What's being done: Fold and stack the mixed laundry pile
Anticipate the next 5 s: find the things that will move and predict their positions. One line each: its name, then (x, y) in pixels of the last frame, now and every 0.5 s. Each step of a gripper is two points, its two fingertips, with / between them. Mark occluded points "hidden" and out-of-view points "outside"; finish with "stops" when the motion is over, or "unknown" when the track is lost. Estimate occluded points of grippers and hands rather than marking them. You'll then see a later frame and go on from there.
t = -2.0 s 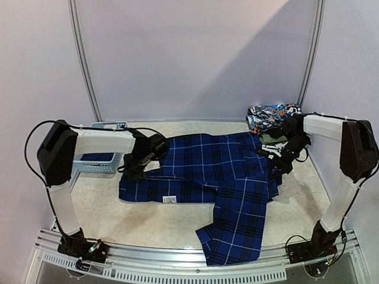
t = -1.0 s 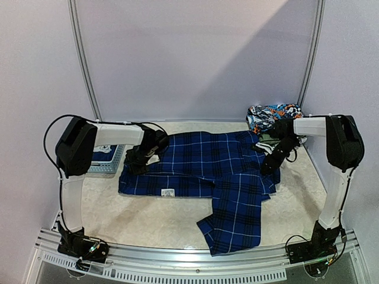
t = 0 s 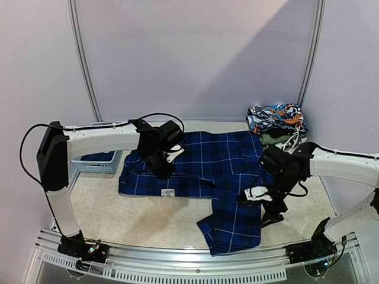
blue plaid shirt: (210, 177) (210, 177) (208, 177) (204, 169) (202, 166) (202, 166) (203, 168) (205, 169) stops
robot's left gripper: (162, 172)/(168, 178) (162, 182)/(170, 185) (162, 187)/(170, 189) (162, 187)/(169, 190) (162, 187)/(169, 189) (162, 187)/(170, 189) (162, 187)/(169, 189) (163, 178)/(170, 181) (218, 150)/(224, 150) (236, 184)/(241, 183) (226, 185)/(233, 186)
robot's right gripper: (260, 227)/(253, 207) (256, 248)/(245, 228) (246, 233)/(244, 230) (248, 177)/(248, 176) (244, 134)/(245, 133) (247, 155)/(248, 151) (257, 195)/(254, 182) (252, 178)/(254, 165) (247, 184)/(251, 176) (258, 169)/(264, 164) (261, 177)/(268, 171)

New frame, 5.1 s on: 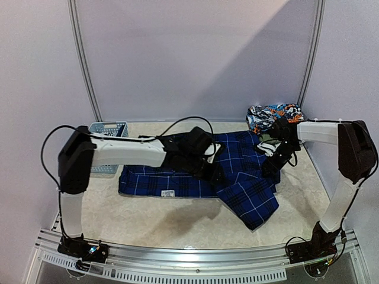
blue plaid shirt: (206, 171) (206, 171) (207, 178) (208, 187) (209, 195) stops
robot's left gripper: (217, 177)/(224, 179) (151, 190)/(158, 193) (148, 196)/(155, 198) (147, 214)/(155, 216) (130, 217)/(139, 220) (123, 150)/(136, 149) (138, 148)/(148, 147) (141, 155)/(149, 153) (140, 154)/(149, 152) (140, 148)/(147, 147) (142, 152)/(144, 152)
robot's right gripper: (263, 176)/(270, 169) (268, 183)/(277, 172) (271, 185)/(276, 177) (275, 201)/(280, 192) (283, 207)/(287, 194) (275, 145)/(283, 137) (264, 148)/(272, 146) (260, 152)/(264, 152) (260, 153)/(261, 153) stops

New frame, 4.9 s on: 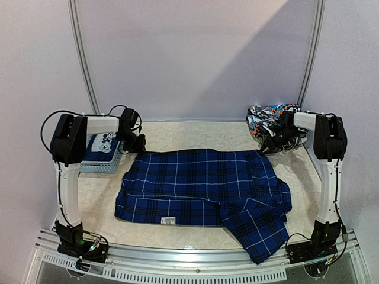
robot's left gripper: (141, 152)/(145, 151) (139, 149)/(139, 149) (138, 138)/(138, 138) (138, 143)/(138, 143) (134, 153)/(134, 153) (133, 167)/(133, 167) (130, 175)/(133, 175) (139, 142)/(146, 142) (185, 164)/(191, 165) (196, 174)/(201, 175) (199, 182)/(203, 183)
robot's right gripper: (259, 153)/(260, 154) (263, 145)/(264, 145) (267, 141)/(267, 141) (270, 148)/(270, 148) (273, 160)/(274, 160) (273, 176)/(273, 176) (275, 189)/(276, 187) (275, 155)/(279, 149) (259, 155)/(265, 158) (246, 160)/(251, 166) (243, 157)/(243, 158)

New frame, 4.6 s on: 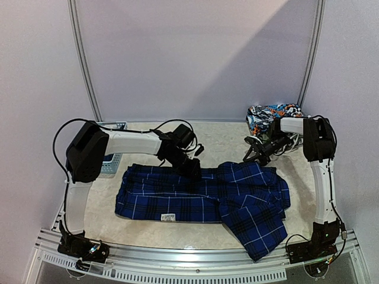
robot's left gripper: (197, 177)/(201, 178) (199, 182)/(203, 183) (200, 177)/(206, 179) (209, 175)/(214, 176) (208, 181)/(213, 182) (208, 183)/(212, 184) (208, 184)/(213, 185) (207, 151)/(216, 150) (221, 160)/(229, 156) (235, 161)/(238, 158) (238, 150)/(238, 150)
robot's right gripper: (244, 161)/(248, 167) (243, 155)/(243, 155) (251, 153)/(255, 156) (254, 158)/(259, 163) (250, 158)/(252, 161) (250, 147)/(250, 147) (254, 140)/(254, 140) (256, 152)/(256, 152) (259, 165)/(259, 165) (260, 172)/(259, 172) (259, 173)/(259, 173)

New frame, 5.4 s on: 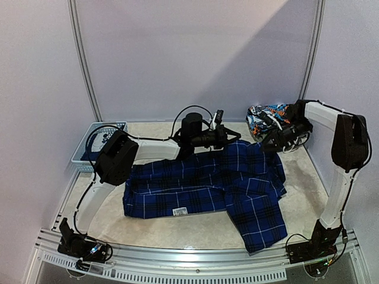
robot's left gripper: (240, 136)/(240, 136) (238, 140)/(238, 140) (239, 140)/(239, 140) (239, 140)/(239, 140) (237, 140)/(237, 140) (237, 140)/(237, 140) (221, 147)/(227, 144) (207, 168)/(211, 167) (204, 175)/(207, 174) (204, 176)/(207, 175) (202, 178)/(205, 177)
robot's right gripper: (260, 150)/(259, 147) (256, 129)/(259, 130) (245, 144)/(248, 147) (243, 145)/(243, 151) (243, 139)/(242, 144) (238, 147)/(238, 148) (238, 144)/(238, 144) (238, 144)/(238, 144) (240, 140)/(240, 140) (241, 130)/(241, 130) (248, 167)/(248, 164)

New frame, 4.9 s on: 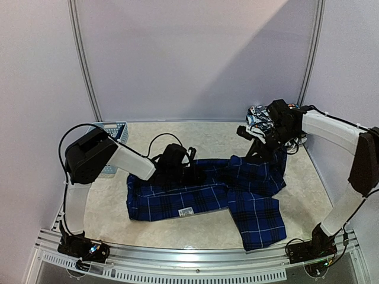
blue plaid shirt: (214, 193) (214, 196) (214, 196) (214, 196) (214, 196) (214, 196) (214, 196) (214, 196) (214, 189) (214, 183) (211, 187)
robot's right gripper: (246, 161)/(246, 159) (250, 165)/(248, 157) (253, 159)/(261, 161) (260, 161)/(268, 167) (265, 154)/(272, 158) (263, 166)/(272, 173) (259, 163)/(266, 171) (256, 165)/(257, 165) (249, 131)/(249, 131) (244, 109)/(243, 109) (233, 94)/(238, 90)

